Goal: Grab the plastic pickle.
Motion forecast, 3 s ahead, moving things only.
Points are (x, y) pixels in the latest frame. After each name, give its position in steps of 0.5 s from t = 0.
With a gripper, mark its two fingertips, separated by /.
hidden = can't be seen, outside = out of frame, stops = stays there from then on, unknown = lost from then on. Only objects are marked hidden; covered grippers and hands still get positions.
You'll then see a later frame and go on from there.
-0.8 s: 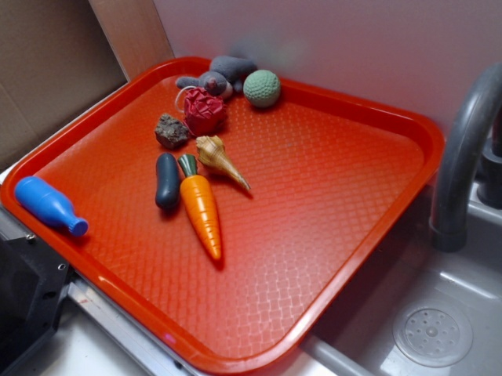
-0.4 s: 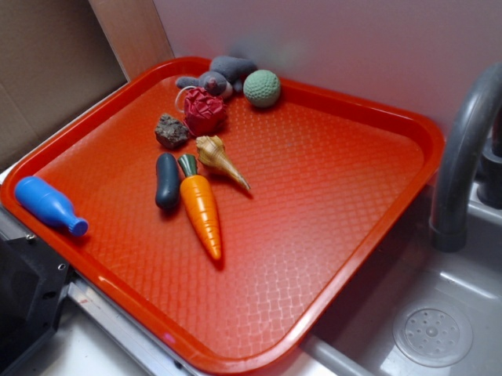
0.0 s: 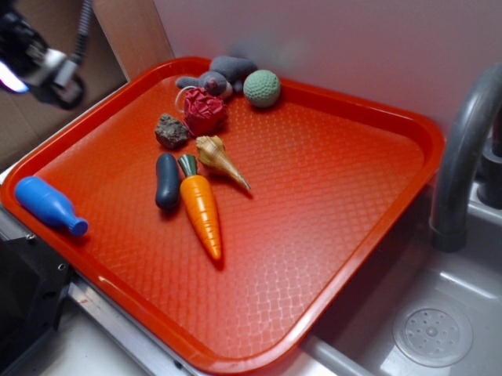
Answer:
dark green plastic pickle: (167, 181) (167, 181) (167, 181) (167, 181) (168, 183) (171, 180) (115, 145)
orange plastic carrot: (201, 207) (201, 207) (203, 206) (217, 199) (260, 163) (267, 148) (266, 141)
tan spiral seashell: (219, 159) (219, 159) (219, 159) (219, 159) (231, 146) (229, 132) (227, 127)
robot's right gripper: (13, 67)/(58, 78) (92, 121)/(136, 133) (123, 174)/(160, 207) (144, 186)/(190, 204) (154, 174)/(204, 184) (167, 166)/(203, 169) (139, 147)/(167, 155)

